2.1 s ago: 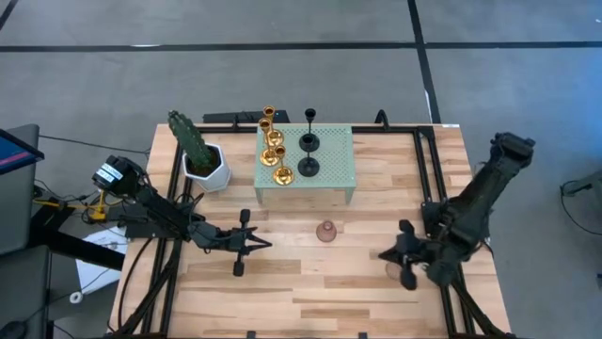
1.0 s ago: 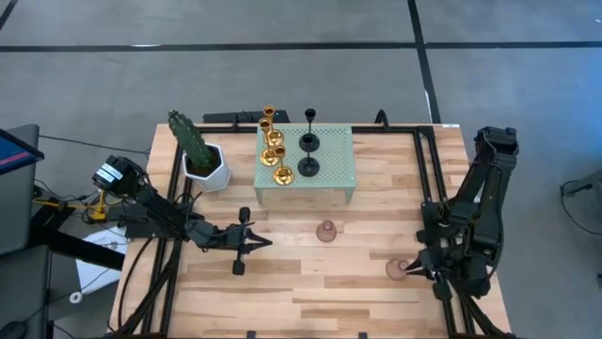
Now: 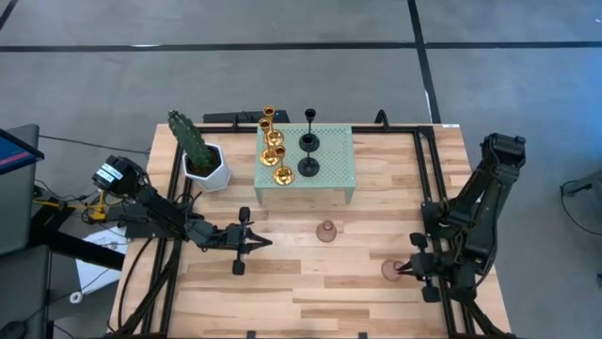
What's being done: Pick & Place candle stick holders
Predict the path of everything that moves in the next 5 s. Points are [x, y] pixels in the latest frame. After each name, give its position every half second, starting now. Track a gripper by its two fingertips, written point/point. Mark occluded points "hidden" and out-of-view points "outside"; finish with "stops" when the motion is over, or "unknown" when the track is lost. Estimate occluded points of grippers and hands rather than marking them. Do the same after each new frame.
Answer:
pink glass candlestick holder: [392, 269] [378, 255] [372, 252] [365, 248] [364, 248] [364, 248] [364, 247] [364, 247] [363, 249] [359, 247] [352, 230]
robot's right gripper: [398, 271]/[398, 271] [383, 256]/[383, 256] [363, 242]/[363, 242] [368, 249]/[368, 249] [384, 248]/[384, 248] [378, 253]/[379, 248] [367, 251]/[370, 238] [360, 247]/[363, 238] [359, 249]/[361, 240] [355, 247]/[357, 239] [350, 229]/[352, 220]

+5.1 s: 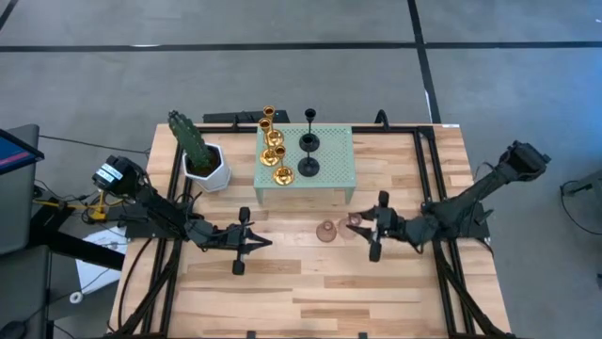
pink glass candlestick holder: [350, 226] [342, 192] [335, 165] [333, 148] [334, 141] stops
robot's right gripper: [347, 225]/[349, 217] [336, 190]/[339, 182] [327, 162]/[331, 155] [325, 142]/[329, 136] [329, 134]/[334, 128] [329, 134]/[335, 127] [330, 133]/[337, 123] [351, 169]/[354, 158] [357, 221]/[358, 213] [351, 229]/[352, 223] [338, 241]/[340, 230]

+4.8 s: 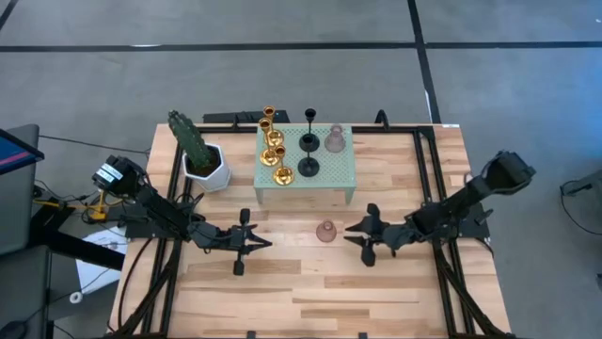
pink glass candlestick holder: [326, 231] [324, 231] [323, 231] [323, 230] [327, 218] [335, 190] [337, 170] stops
robot's right gripper: [344, 237]/[346, 231] [327, 239]/[330, 225] [318, 231]/[322, 219] [318, 231]/[320, 224] [325, 219]/[327, 212] [330, 188]/[333, 181] [332, 164]/[336, 157] [333, 158]/[338, 152] [332, 160]/[337, 153] [331, 162]/[338, 150] [347, 177]/[350, 167]

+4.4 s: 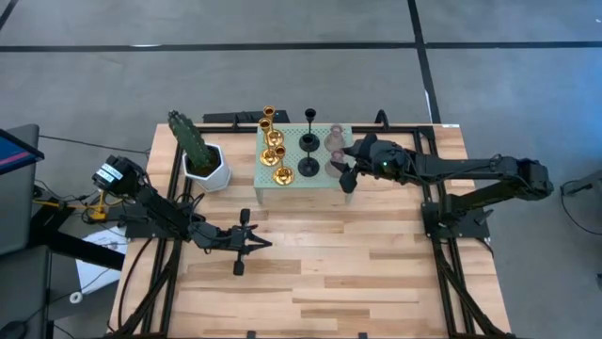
robot's left gripper: [272, 244]/[272, 245] [272, 244]/[272, 245] [261, 241]/[261, 241] [248, 226]/[248, 226] [258, 209]/[258, 210] [244, 187]/[244, 187] [237, 181]/[237, 182] [237, 178]/[237, 179] [237, 179]/[237, 179] [244, 187]/[244, 188] [242, 194]/[242, 194]
robot's right gripper: [331, 162]/[338, 151] [342, 171]/[346, 160] [360, 186]/[360, 185] [371, 189]/[371, 189] [377, 189]/[377, 189] [389, 186]/[389, 186] [407, 182]/[407, 182] [401, 179]/[401, 179] [380, 203]/[380, 203] stops

